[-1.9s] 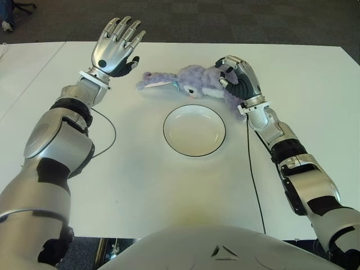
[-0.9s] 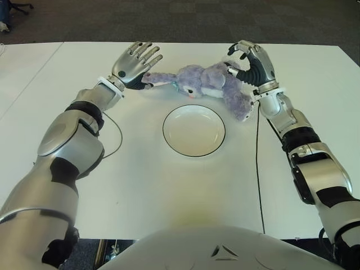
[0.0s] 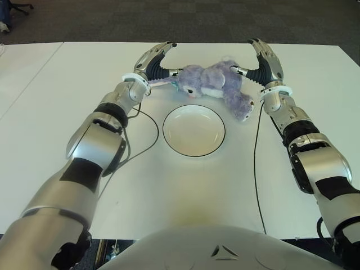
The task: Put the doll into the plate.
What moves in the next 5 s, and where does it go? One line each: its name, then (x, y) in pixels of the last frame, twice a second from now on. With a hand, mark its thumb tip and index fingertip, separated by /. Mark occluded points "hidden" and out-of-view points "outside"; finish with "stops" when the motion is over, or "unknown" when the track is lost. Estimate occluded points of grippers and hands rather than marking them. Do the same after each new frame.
left robot hand: (182, 71)/(176, 44) (186, 75)/(181, 47) (195, 91)/(193, 65) (196, 95)/(194, 71) (196, 94)/(194, 72) (196, 95)/(194, 73) (194, 96)/(193, 75) (190, 93)/(194, 75) (191, 92)/(193, 74) (189, 90)/(193, 72) (187, 87)/(192, 67)
right robot hand: (231, 68)/(248, 41) (231, 74)/(247, 50) (224, 86)/(234, 62) (224, 89)/(232, 66) (225, 88)/(233, 67) (225, 87)/(234, 69) (225, 88)/(234, 71) (221, 89)/(232, 72) (221, 89)/(231, 72) (221, 88)/(231, 72) (223, 84)/(234, 67)

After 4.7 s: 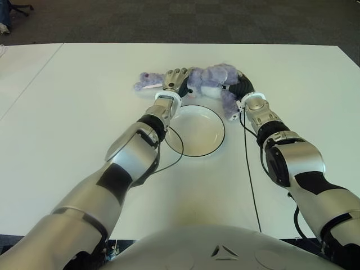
purple plush rabbit doll: (201, 85) (206, 82) (213, 78) (217, 71) (218, 69) (218, 72) (218, 76) stops
left robot hand: (188, 90)/(193, 70) (186, 84)/(191, 65) (187, 79)/(193, 61) (192, 71)/(200, 54) (192, 67)/(200, 53) (192, 74)/(198, 59) (192, 82)/(195, 64) (192, 86)/(193, 68) (195, 87)/(194, 71) (197, 86)/(196, 71) (200, 83)/(200, 69)
right robot hand: (222, 87)/(232, 71) (224, 83)/(235, 64) (230, 81)/(239, 55) (233, 72)/(241, 42) (233, 69)/(239, 38) (232, 70)/(237, 40) (231, 71)/(235, 42) (231, 72)/(235, 43) (232, 70)/(236, 42) stops

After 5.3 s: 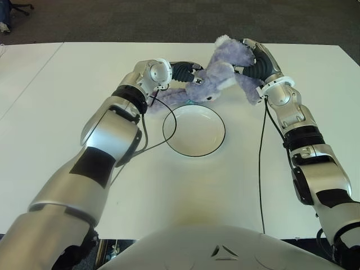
purple plush rabbit doll: (218, 78) (218, 78) (219, 78) (223, 81) (228, 84) (228, 84) (227, 84) (225, 83) (221, 82) (216, 81) (215, 75)
left robot hand: (202, 81)/(202, 68) (203, 81)/(206, 68) (206, 83)/(210, 69) (214, 89)/(216, 74) (222, 97)/(220, 80) (224, 100)/(219, 80) (223, 101)/(218, 80) (218, 99)/(215, 78) (211, 95)/(211, 75) (206, 91)/(208, 72) (203, 83)/(205, 64)
right robot hand: (233, 69)/(239, 41) (235, 69)/(239, 41) (236, 70)/(240, 42) (236, 71)/(240, 45) (238, 72)/(241, 49) (238, 72)/(241, 50) (238, 71)/(241, 51) (238, 71)/(240, 51) (239, 67)/(239, 50) (245, 60)/(242, 48) (249, 58)/(246, 48)

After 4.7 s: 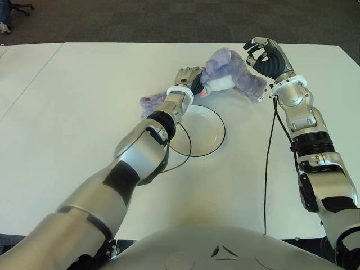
purple plush rabbit doll: (214, 80) (215, 72) (221, 71) (218, 74) (215, 77) (213, 79) (212, 80) (211, 79) (211, 68) (213, 53) (218, 38)
left robot hand: (204, 88)/(205, 70) (202, 79)/(205, 60) (209, 79)/(213, 59) (209, 79)/(213, 59) (208, 80)/(212, 60) (208, 81)/(211, 61) (207, 81)/(210, 62) (207, 80)/(211, 61) (207, 68)/(212, 47) (208, 52)/(215, 28) (206, 39)/(217, 14)
right robot hand: (248, 59)/(244, 47) (250, 58)/(247, 48) (250, 57)/(247, 49) (235, 71)/(240, 55) (226, 82)/(236, 61) (224, 86)/(234, 65) (224, 89)/(233, 66) (230, 88)/(233, 65) (234, 76)/(236, 55) (238, 63)/(242, 39) (246, 47)/(248, 18)

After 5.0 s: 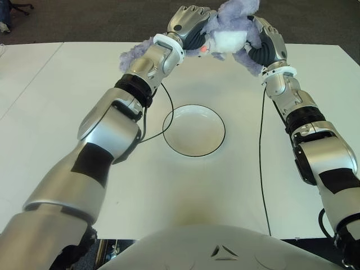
purple plush rabbit doll: (218, 38) (219, 20) (215, 21) (206, 48) (199, 67) (197, 88) (196, 108) (197, 124) (197, 125) (197, 123) (199, 116)
left robot hand: (206, 39)/(217, 14) (202, 22)/(213, 0) (197, 22)/(207, 0) (180, 54)/(195, 30) (171, 75)/(189, 52) (172, 92)/(188, 73) (174, 105)/(187, 88) (181, 118)/(190, 104) (183, 118)/(191, 102) (183, 117)/(190, 101) (183, 114)/(190, 98)
right robot hand: (246, 47)/(248, 18) (253, 25)/(256, 0) (253, 32)/(253, 0) (244, 55)/(235, 22) (238, 75)/(227, 45) (233, 95)/(220, 69) (228, 113)/(214, 91) (228, 128)/(215, 108) (228, 129)/(216, 110) (228, 126)/(216, 108) (227, 115)/(217, 96)

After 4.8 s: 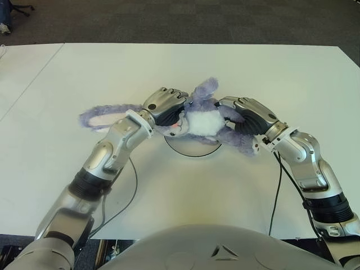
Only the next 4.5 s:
purple plush rabbit doll: (197, 121) (202, 110) (205, 107) (205, 107) (205, 107) (205, 107) (201, 101) (205, 107) stops
white plate with dark rim: (194, 130) (196, 124) stops
left robot hand: (182, 115)/(188, 100) (185, 113)/(192, 96) (186, 113)/(193, 93) (191, 112)/(192, 90) (193, 112)/(192, 89) (193, 113)/(192, 86) (183, 93)/(184, 52) (162, 44)/(147, 0) (125, 8)/(107, 0) (125, 2)/(100, 0)
right robot hand: (227, 123)/(215, 105) (229, 102)/(219, 84) (233, 84)/(236, 52) (234, 81)/(242, 44) (234, 82)/(242, 44) (235, 82)/(242, 44) (242, 73)/(251, 38) (272, 36)/(290, 0) (298, 25)/(318, 0) (306, 28)/(322, 7)

